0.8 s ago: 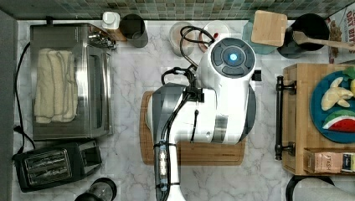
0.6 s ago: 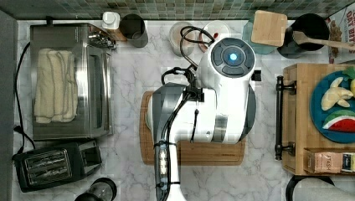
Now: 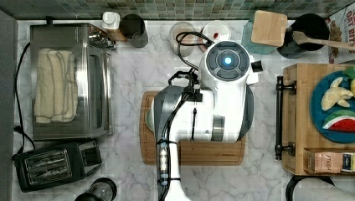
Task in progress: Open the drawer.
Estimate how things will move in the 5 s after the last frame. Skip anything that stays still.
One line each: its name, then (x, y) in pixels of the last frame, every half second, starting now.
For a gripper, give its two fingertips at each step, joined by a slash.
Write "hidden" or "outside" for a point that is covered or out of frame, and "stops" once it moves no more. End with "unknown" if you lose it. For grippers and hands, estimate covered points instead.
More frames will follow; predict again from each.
wooden drawer with black handle: (318, 118) (318, 118) (318, 118) (318, 118) (318, 118) (318, 118) (318, 118) (318, 118) (318, 118) (314, 118) (307, 118)
gripper: (224, 94)/(200, 79) (243, 82)/(215, 78) (274, 87)/(246, 84) (296, 99)/(269, 94) (299, 112)/(273, 108) (293, 111)/(267, 108) (290, 108)/(265, 105) (287, 109)/(262, 106) (284, 108)/(260, 105) (283, 115)/(260, 111) (276, 115)/(255, 108)

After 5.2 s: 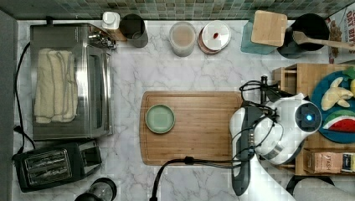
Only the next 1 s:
wooden drawer with black handle: (305, 118) (276, 117) (263, 117)
gripper: (268, 114)/(247, 106) (237, 110)/(215, 103) (223, 110)/(202, 104)

